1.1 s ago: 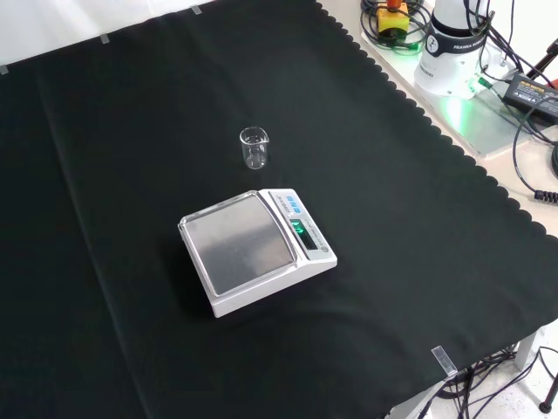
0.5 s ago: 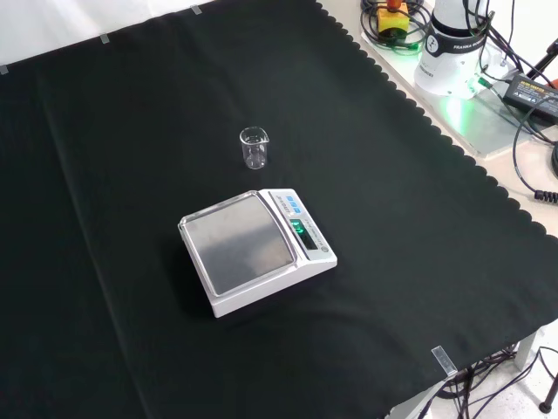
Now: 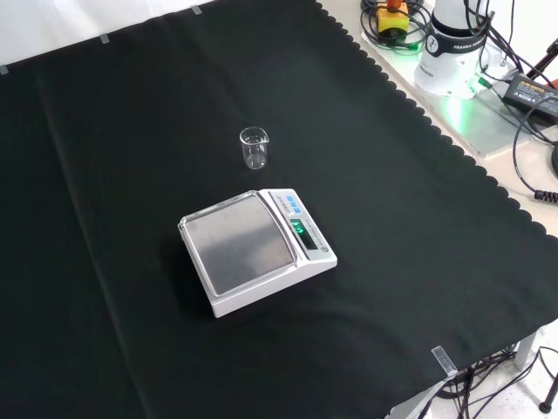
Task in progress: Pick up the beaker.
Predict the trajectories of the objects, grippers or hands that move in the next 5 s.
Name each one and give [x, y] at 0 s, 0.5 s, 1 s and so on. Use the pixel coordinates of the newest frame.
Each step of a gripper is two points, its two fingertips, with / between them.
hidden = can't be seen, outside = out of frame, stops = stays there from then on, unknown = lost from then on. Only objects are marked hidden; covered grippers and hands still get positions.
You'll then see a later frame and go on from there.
robot gripper: outside outside [196, 18]/[260, 39] [197, 62]/[259, 76] [200, 84]/[260, 94] [209, 112]/[263, 118] [212, 132]/[266, 135] [216, 141]/[270, 144] [219, 149]/[274, 152] [227, 150]/[276, 154] [238, 147]/[278, 154]

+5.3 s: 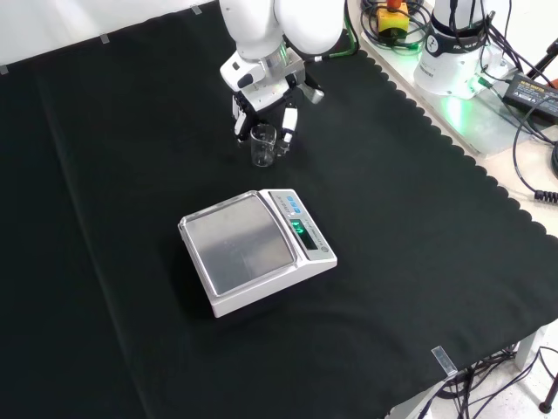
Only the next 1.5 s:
clear glass beaker: [263, 145] [260, 123] [259, 95] [262, 44]
robot gripper: [245, 145]/[279, 154] [241, 124]/[278, 130] [238, 96]/[278, 101] [241, 45]/[284, 51]

